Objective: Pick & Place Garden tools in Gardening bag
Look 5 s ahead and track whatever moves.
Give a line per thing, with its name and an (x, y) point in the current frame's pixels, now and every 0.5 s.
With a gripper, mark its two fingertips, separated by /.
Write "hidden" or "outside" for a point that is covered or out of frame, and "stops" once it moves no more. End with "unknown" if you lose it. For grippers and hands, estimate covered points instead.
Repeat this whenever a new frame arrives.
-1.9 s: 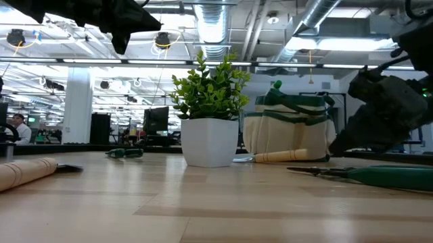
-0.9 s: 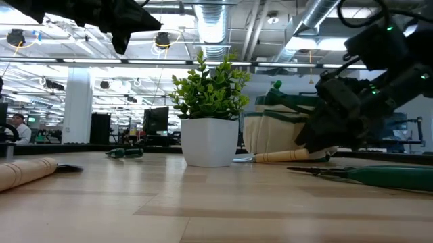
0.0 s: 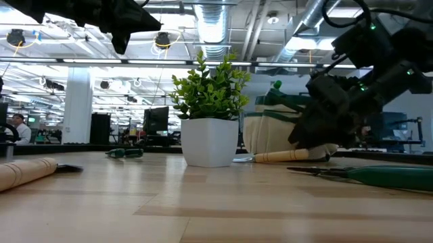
wooden-handled garden trowel: (268, 157) (268, 157) (268, 157) (267, 157) (272, 158) (287, 158) (303, 138) (310, 88) (280, 50) (269, 35) (272, 36)
robot's left gripper: (161, 27)/(161, 26) (161, 26)/(161, 26) (160, 27)/(160, 27) (160, 27)/(160, 27) (160, 29)/(160, 29) (160, 29)/(160, 29) (160, 29)/(160, 29) (163, 16)/(163, 16) outside outside (212, 10)/(212, 10)
robot's right gripper: (288, 141)/(294, 149) (288, 145)/(296, 151) (287, 143)/(294, 149) (285, 151)/(293, 154) (262, 166)/(269, 166) (277, 168)/(280, 168) (317, 156)/(319, 157) (300, 77)/(301, 81) (273, 46)/(274, 49) (269, 34)/(270, 37) (276, 40)/(277, 43)

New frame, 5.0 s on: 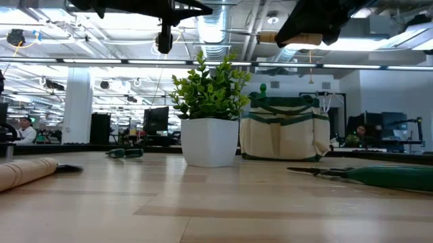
wooden-handled garden trowel: (272, 36) (269, 32) (268, 31) (265, 28) (265, 31) (262, 32) (257, 32) (252, 32) stops
robot's left gripper: (212, 10)/(212, 10) (212, 10)/(212, 10) (211, 17)/(212, 6) (218, 38)/(222, 18) (228, 30)/(231, 10) (226, 31)/(230, 13) (227, 28)/(229, 14) (227, 26)/(229, 15) (227, 25)/(228, 18) stops
robot's right gripper: (276, 40)/(277, 43) (273, 35)/(274, 38) (273, 35)/(274, 37) (270, 32)/(272, 35) (270, 36)/(271, 38) (268, 36)/(269, 38) (262, 28)/(264, 31) (255, 36)/(257, 39) stops

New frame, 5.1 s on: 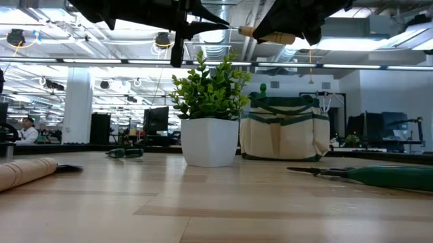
wooden-handled garden trowel: (250, 32) (251, 25) (246, 21) (227, 19) (215, 27) (217, 46) (227, 59) (223, 73) (226, 80) (231, 85) (236, 90)
robot's left gripper: (228, 21)/(228, 21) (229, 18)/(229, 18) (225, 13)/(225, 12) (205, 11)/(205, 11) (198, 14)/(198, 14) (201, 24)/(201, 24) (215, 52)/(215, 52) (218, 59)/(218, 59) (222, 62)/(222, 62) (225, 62)/(225, 62) (233, 71)/(233, 71)
robot's right gripper: (254, 39)/(256, 41) (250, 34)/(258, 42) (286, 24)/(290, 37) (322, 16)/(325, 28) (333, 29)/(333, 29) (341, 30)/(341, 30) (345, 35)/(345, 35) (342, 48)/(342, 48) (333, 48)/(333, 48) stops

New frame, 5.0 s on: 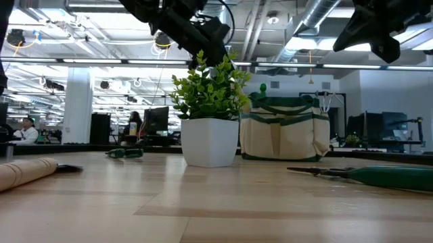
wooden-handled garden trowel: (236, 90) (240, 100) (244, 108) (249, 110) (253, 112) stops
robot's left gripper: (233, 71)/(233, 71) (237, 83)/(237, 83) (244, 95)/(244, 95) (246, 97)/(246, 97) (249, 87)/(250, 86) (243, 59)/(248, 56) (231, 84)/(233, 83) (239, 100)/(239, 100) (249, 90)/(249, 90) (258, 94)/(258, 94) (254, 73)/(254, 73)

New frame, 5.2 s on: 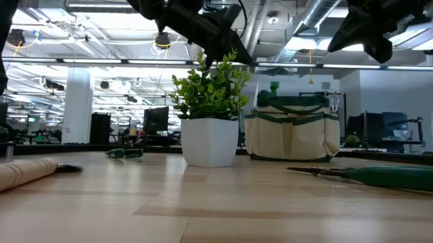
robot's left gripper: (250, 61)/(250, 61) (238, 71)/(238, 71) (237, 70)/(237, 70) (227, 26)/(227, 26) (199, 26)/(199, 26) (190, 29)/(190, 29) (191, 30)/(191, 30) (192, 25)/(192, 25) (191, 27)/(191, 27) (190, 29)/(190, 29) (190, 31)/(190, 31)
robot's right gripper: (327, 49)/(327, 49) (328, 48)/(328, 48) (315, 65)/(315, 65) (303, 60)/(303, 60) (293, 75)/(293, 75) (278, 63)/(278, 63) (275, 63)/(275, 63) (275, 63)/(275, 63) (284, 73)/(284, 73) (307, 69)/(307, 69) (318, 35)/(318, 35)

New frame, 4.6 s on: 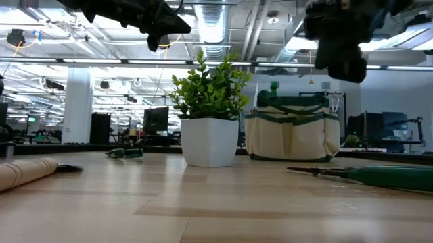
green pruning shears: (373, 177) (373, 177) (373, 177) (373, 177) (373, 177) (373, 177) (373, 177) (373, 177) (374, 176) (373, 153) (352, 89)
robot's right gripper: (315, 66)/(315, 66) (318, 34)/(318, 34) (321, 27)/(321, 27) outside (425, 50)/(425, 50) (431, 104)/(431, 104) (382, 117)/(385, 118) (407, 152)/(421, 156) (432, 187)/outside (408, 168)/(409, 168) (362, 88)/(363, 89)

